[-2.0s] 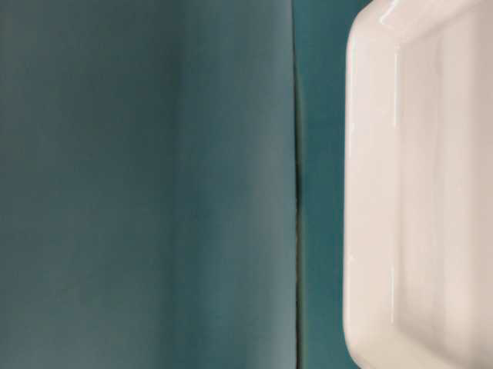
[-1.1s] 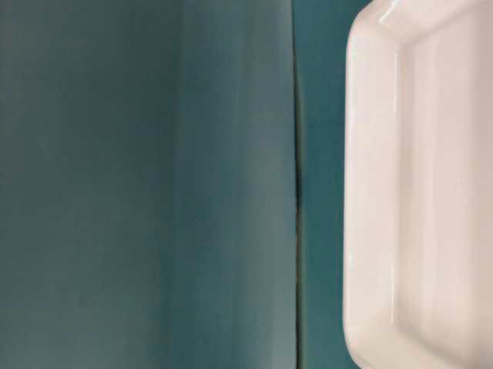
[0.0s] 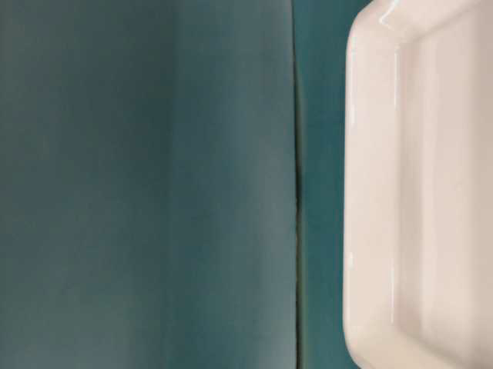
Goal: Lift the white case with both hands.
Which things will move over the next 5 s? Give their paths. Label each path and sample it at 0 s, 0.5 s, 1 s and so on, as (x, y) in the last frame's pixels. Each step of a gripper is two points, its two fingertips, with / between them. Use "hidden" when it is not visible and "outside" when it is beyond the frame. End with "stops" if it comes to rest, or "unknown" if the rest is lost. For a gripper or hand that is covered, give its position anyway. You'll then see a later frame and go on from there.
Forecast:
white plastic case: (431, 186) (431, 186) (431, 186) (431, 186) (431, 186) (431, 186) (430, 186) (427, 186) (421, 183) (365, 181) (265, 175)
left gripper: outside outside outside outside outside (363, 364)/(401, 367) (373, 367)/(398, 367) (387, 367)/(399, 367) (388, 367)/(398, 367) outside outside

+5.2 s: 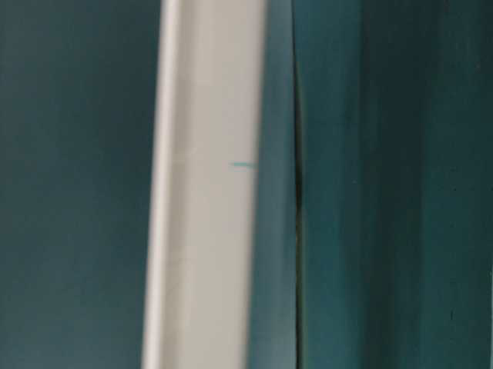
white plastic case: (204, 169) (102, 162) (24, 155) (0, 150) (4, 151) (53, 160) (235, 171) (336, 180) (399, 188) (417, 187) (428, 186)
left gripper: outside outside outside outside outside outside (203, 365)/(217, 367) (277, 366)/(292, 367) outside outside (258, 364)/(402, 367)
right gripper: outside outside outside outside outside outside outside outside (360, 2)/(372, 0) (298, 3)/(396, 0) (260, 5)/(410, 0)

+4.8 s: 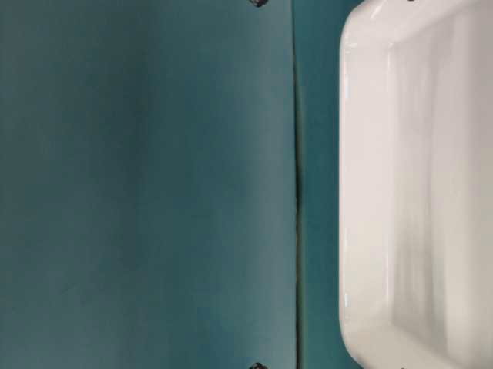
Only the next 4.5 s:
left gripper: (258, 364)/(402, 367) (258, 362)/(402, 367) (277, 367)/(403, 367) outside outside outside outside outside outside outside
right gripper: (260, 5)/(411, 0) (260, 6)/(410, 1) (273, 0)/(403, 3) (258, 0)/(368, 5) outside outside outside outside outside outside

